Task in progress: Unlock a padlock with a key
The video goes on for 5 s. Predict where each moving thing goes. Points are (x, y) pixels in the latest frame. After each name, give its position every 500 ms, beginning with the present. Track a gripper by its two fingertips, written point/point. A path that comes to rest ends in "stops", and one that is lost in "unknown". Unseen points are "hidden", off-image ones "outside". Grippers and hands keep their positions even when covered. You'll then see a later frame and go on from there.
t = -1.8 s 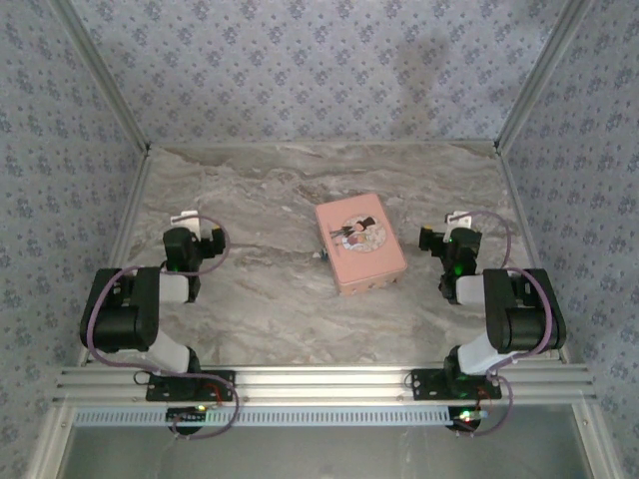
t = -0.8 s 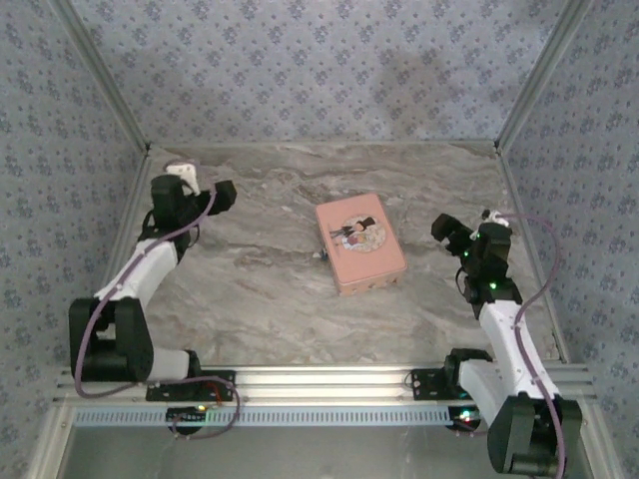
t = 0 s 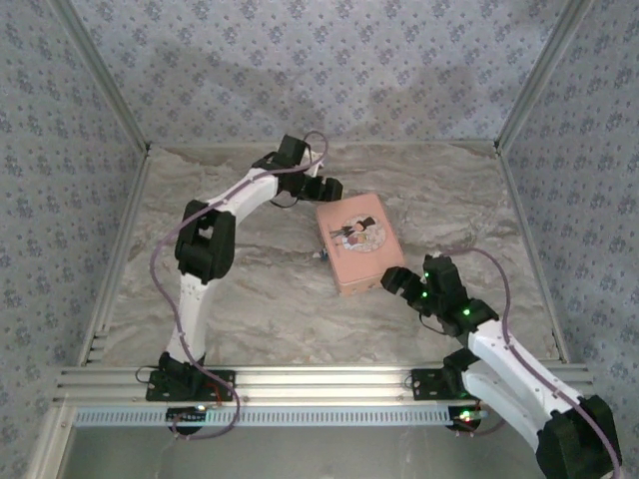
pink tin box: (360, 244) (349, 240) (338, 235) (339, 234) (337, 235) stops
small blue padlock: (323, 254) (324, 259) (325, 264) (334, 265) stops
robot's left gripper: (324, 190)/(342, 190) (320, 202)/(337, 203) (295, 224)/(314, 224) (299, 240)/(318, 239) (277, 232)/(302, 229) (237, 243)/(260, 229) (232, 256)/(243, 250) (237, 258)/(244, 255) (241, 253)/(241, 253) (237, 248)/(237, 248) (262, 231)/(262, 231)
robot's right gripper: (385, 276)/(407, 291) (379, 266)/(401, 282) (383, 239)/(403, 255) (368, 216)/(387, 229) (367, 221)/(386, 233) (367, 226)/(390, 235) (368, 239)/(392, 243) (375, 253)/(399, 257) (378, 252)/(402, 257) (379, 250)/(403, 256) (360, 251)/(378, 252)

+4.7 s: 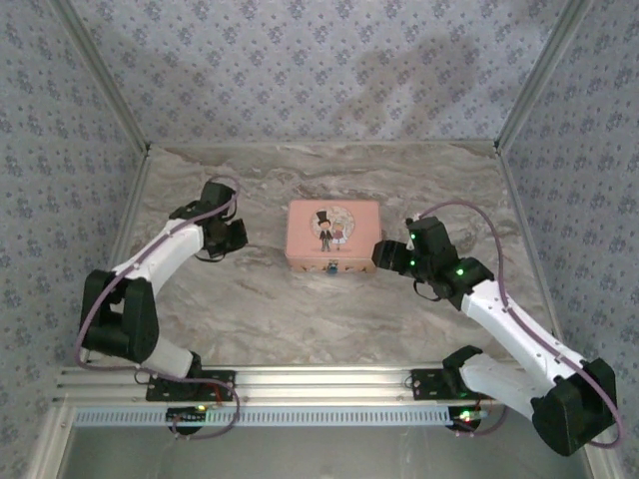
robot's left gripper: (237, 239)/(237, 239) (283, 227)/(283, 227) (321, 231)/(321, 231) (331, 240)/(331, 240) (332, 241)/(332, 241) (330, 240)/(338, 241) (315, 232)/(328, 233) (328, 222)/(334, 225) (337, 225)/(340, 229) (341, 228)/(343, 231) (342, 228)/(343, 231)
robot's right gripper: (376, 250)/(400, 255) (352, 253)/(363, 251) (332, 257)/(342, 249) (327, 249)/(334, 242) (331, 248)/(331, 248) (333, 248)/(334, 248) (345, 241)/(346, 241) (352, 227)/(352, 227) stops

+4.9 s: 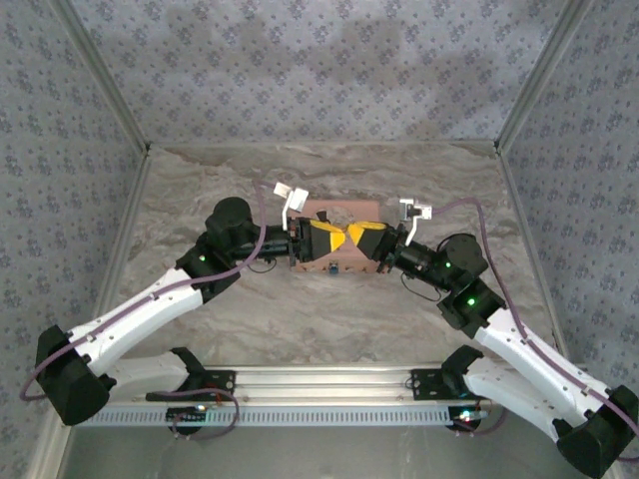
small silver key: (345, 230) (345, 232) (346, 233) (349, 233) (352, 235) (352, 246) (353, 254) (354, 252) (355, 250) (355, 245) (360, 242)
robot's left gripper: (342, 228)/(344, 231) (340, 226)/(344, 230) (342, 227)/(342, 227) (342, 228)/(342, 228) (347, 234)/(347, 234) (350, 251)/(350, 251) (350, 250)/(350, 250) (349, 250)/(349, 250) (347, 239)/(354, 243) (353, 234)/(353, 234) (346, 230)/(354, 234)
robot's right gripper: (350, 227)/(350, 226) (350, 230)/(350, 230) (350, 231)/(350, 230) (357, 234)/(360, 229) (370, 233)/(378, 229) (356, 245)/(362, 240) (355, 253)/(358, 249) (356, 254)/(357, 254) (358, 245)/(358, 245) stops

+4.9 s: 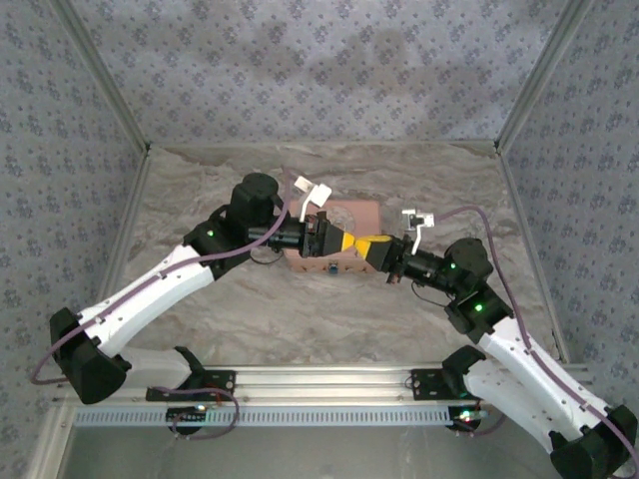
pink tin box: (333, 236) (333, 236) (333, 232) (333, 229) (333, 227) (334, 226) (337, 224) stops
small blue padlock: (333, 269) hidden hidden hidden hidden hidden (336, 256) (340, 256) (337, 254) stops
small silver key: (355, 245) (377, 231) hidden hidden hidden hidden hidden hidden hidden hidden hidden
robot's left gripper: (350, 232)/(353, 234) (321, 258)/(338, 260) (309, 272)/(337, 272) (297, 249)/(324, 248) (308, 251)/(335, 253) (319, 254)/(342, 258) (334, 255)/(350, 261) (340, 256)/(354, 262) (335, 252)/(354, 257) stops
robot's right gripper: (357, 241)/(357, 241) (384, 230)/(384, 230) (402, 220)/(403, 220) (398, 219)/(399, 219) (385, 231)/(386, 231) stops

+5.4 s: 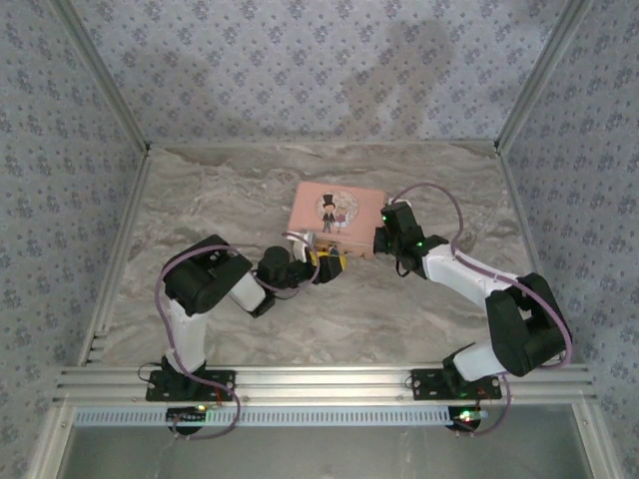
robot's left gripper: (331, 251)/(345, 254) (339, 249)/(356, 254) (342, 248)/(353, 251) (342, 249)/(353, 250) (338, 248)/(346, 248) (337, 249)/(343, 249) (340, 247)/(341, 247) (340, 246)/(345, 245) (339, 246)/(342, 245) (338, 242)/(344, 241) (335, 241)/(340, 240)

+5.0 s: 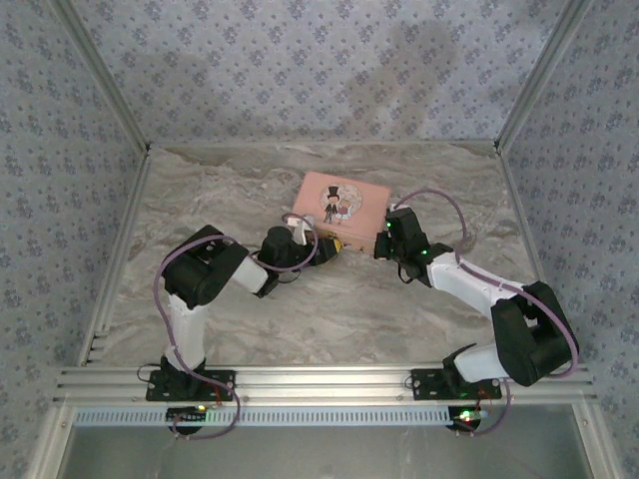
pink tin box: (340, 213) (340, 213) (340, 213) (339, 212) (338, 211) (336, 211) (337, 210) (339, 210) (343, 207) (347, 203) (351, 201)
small blue padlock: (332, 241) (332, 241) (332, 241) (330, 240) (328, 240) (327, 240) (329, 241) hidden hidden (341, 235) (345, 232)
robot's left gripper: (335, 241)/(340, 240) (336, 240)/(341, 238) (337, 239)/(343, 238) (335, 248)/(341, 245) (322, 243)/(329, 240) (329, 241)/(336, 239) (315, 244)/(325, 242) (321, 234)/(332, 232) (329, 237)/(338, 237) (338, 238)/(345, 237) (344, 235)/(352, 235)

